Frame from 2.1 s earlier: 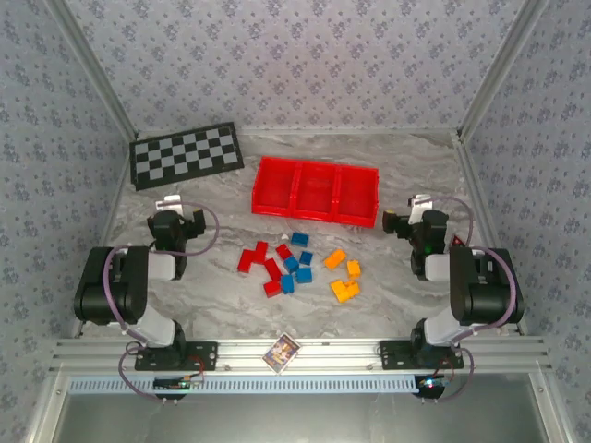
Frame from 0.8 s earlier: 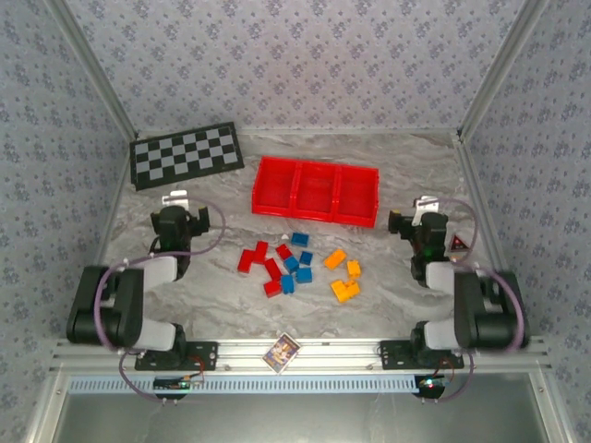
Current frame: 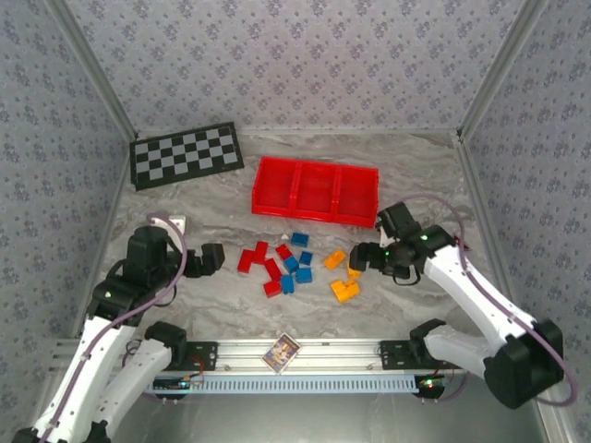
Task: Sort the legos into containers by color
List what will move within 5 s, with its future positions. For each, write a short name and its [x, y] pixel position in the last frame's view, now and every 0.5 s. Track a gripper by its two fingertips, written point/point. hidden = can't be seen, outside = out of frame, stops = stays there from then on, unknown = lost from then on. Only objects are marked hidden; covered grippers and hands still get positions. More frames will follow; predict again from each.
small orange lego brick: [353, 269] [353, 269] [353, 269] [353, 269] [356, 269] [356, 255] [356, 187] [350, 198] stops
robot's left gripper: [185, 248]/[218, 247] [208, 258]/[239, 261] [222, 261]/[247, 276] [228, 259]/[251, 278] [233, 263]/[255, 284] [233, 263]/[256, 284] [236, 265]/[259, 286] [239, 269]/[261, 291] [239, 269]/[261, 291] [241, 270]/[263, 293] [242, 271]/[263, 296]
robot's right gripper: [356, 264]/[385, 269] [350, 271]/[379, 271] [341, 268]/[365, 265] [343, 266]/[362, 263] [350, 270]/[366, 268] [350, 264]/[359, 262] [353, 184]/[362, 184] [347, 193]/[361, 193] [346, 197]/[370, 199] [344, 241]/[373, 256] [332, 244]/[353, 260]

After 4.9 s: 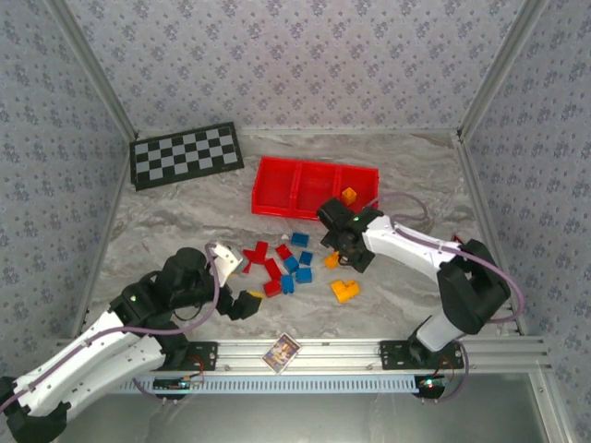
long orange lego brick: [334, 258] [334, 258] [335, 258] hidden hidden [357, 185] [363, 191] stops
robot's right gripper: [335, 244]/[357, 261] [326, 247]/[345, 262] [332, 256]/[345, 268] [331, 231]/[336, 234] [354, 165]/[361, 167] [351, 186]/[358, 186] [359, 190]/[372, 189] [355, 193]/[378, 194] [350, 249]/[375, 252] [353, 289]/[376, 288] [349, 292]/[370, 290]

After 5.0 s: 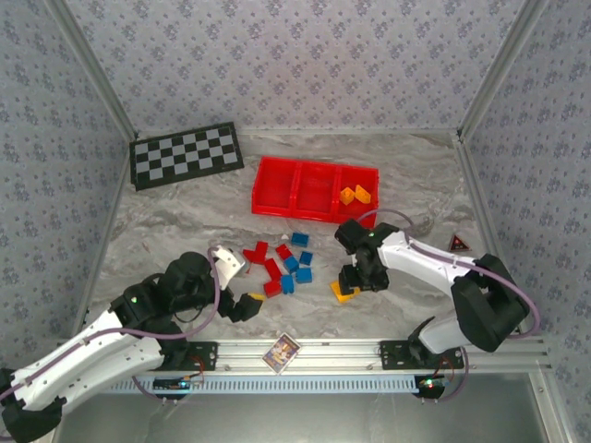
small orange lego brick: [352, 288] [358, 285] [362, 284] [362, 275] [355, 226] [352, 201] [348, 204] [346, 209] stops
robot's right gripper: [349, 292]/[370, 289] [355, 285]/[370, 284] [353, 280]/[372, 279] [357, 281]/[367, 281] [349, 240]/[358, 239] [347, 188]/[355, 188] [346, 195]/[361, 195] [343, 212]/[367, 211] [334, 286]/[362, 277] [331, 300]/[359, 288] [330, 301]/[355, 289]

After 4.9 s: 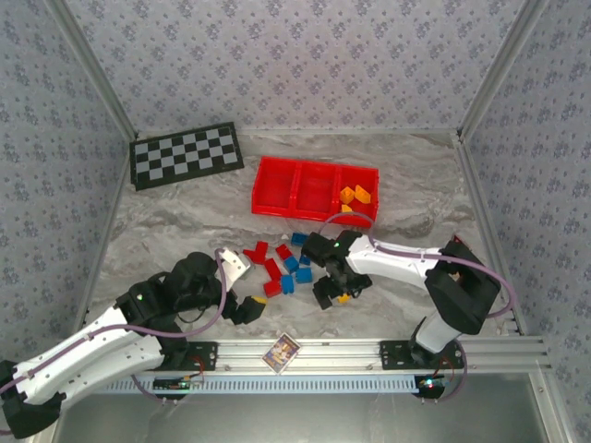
long orange lego brick: [340, 291] [340, 293] [331, 274] [350, 207] [354, 206] hidden hidden hidden hidden hidden [358, 203]
robot's right gripper: [329, 302]/[356, 288] [331, 298]/[346, 290] [327, 276]/[336, 273] [346, 208]/[354, 207] [348, 204]/[363, 202] [336, 203]/[368, 199] [307, 228]/[338, 223] [293, 243]/[314, 225] [295, 248]/[311, 232] [298, 246]/[310, 234] [300, 244]/[306, 238]

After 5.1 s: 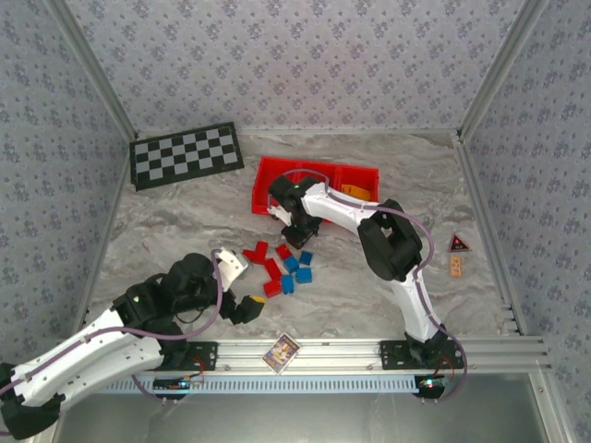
blue lego brick: hidden hidden [317, 189] [319, 197] [320, 202] stops
robot's right gripper: [300, 244]/[306, 238] [297, 218]/[304, 213] [312, 187]/[320, 183] [307, 194]/[329, 188] [299, 207]/[330, 198] [292, 259]/[318, 244] [280, 274]/[299, 261] [282, 271]/[298, 259] [286, 268]/[301, 256] [286, 264]/[303, 252] [286, 263]/[299, 254]

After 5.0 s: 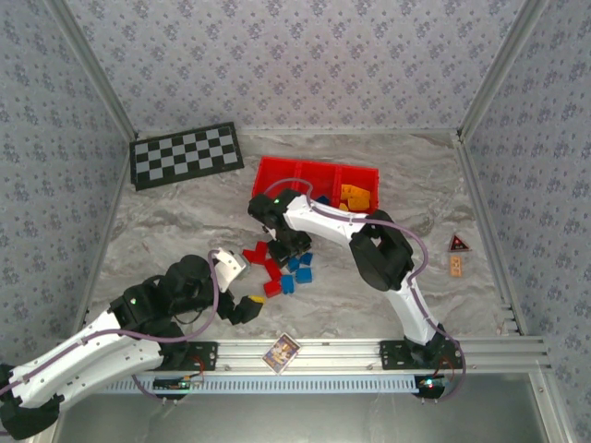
blue lego brick: [293, 263] [293, 262] [293, 262] [293, 262] [293, 262] [293, 262] [294, 262] [295, 260] [301, 232] [310, 179] hidden
robot's right gripper: [286, 263]/[299, 254] [287, 262]/[298, 255] [286, 222]/[298, 215] [287, 245]/[305, 236] [279, 260]/[297, 249] [282, 264]/[298, 255] [286, 265]/[299, 259] [290, 263]/[298, 259] [293, 233]/[301, 229] [302, 183]/[310, 180] [305, 190]/[324, 185]

